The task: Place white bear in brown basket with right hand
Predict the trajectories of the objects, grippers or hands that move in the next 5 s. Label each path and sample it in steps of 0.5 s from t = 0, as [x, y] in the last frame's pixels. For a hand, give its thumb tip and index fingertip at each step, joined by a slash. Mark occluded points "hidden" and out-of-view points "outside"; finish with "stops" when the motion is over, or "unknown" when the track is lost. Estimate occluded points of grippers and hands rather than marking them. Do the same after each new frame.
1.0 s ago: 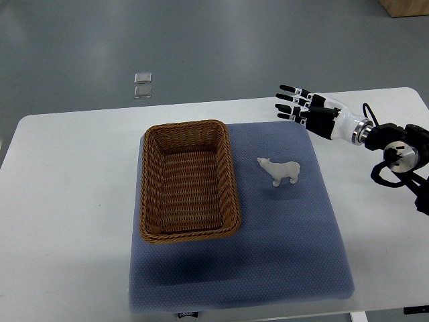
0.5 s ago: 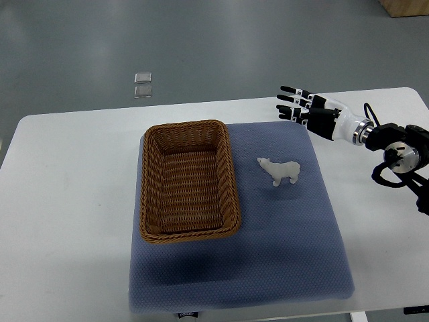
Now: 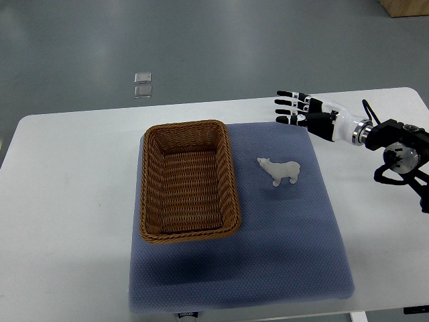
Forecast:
white toy bear: [280, 171] [280, 171] [280, 171] [280, 171] [280, 171] [280, 170] [276, 166] [274, 164] [252, 133] [186, 144] [176, 171]
right robot hand: [276, 120]/[278, 93] [279, 140]/[272, 103] [285, 162]/[267, 124] [289, 179]/[264, 141] [289, 180]/[266, 147] [286, 176]/[267, 156] [283, 172]/[271, 160] [280, 170]/[269, 158] [259, 139]/[247, 125] [195, 152]/[180, 135] [184, 178]/[170, 162]

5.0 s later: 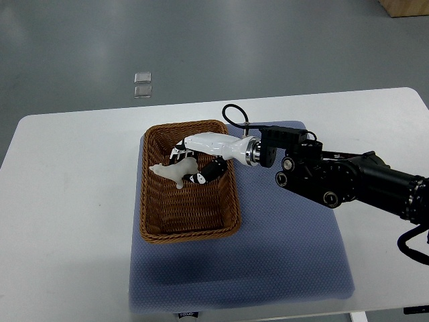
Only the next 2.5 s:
right robot hand: [184, 178]/[170, 162] [191, 183]/[165, 155] [191, 175]/[168, 132] [202, 151]/[191, 106] [226, 124]/[227, 93] [248, 113]/[254, 93]

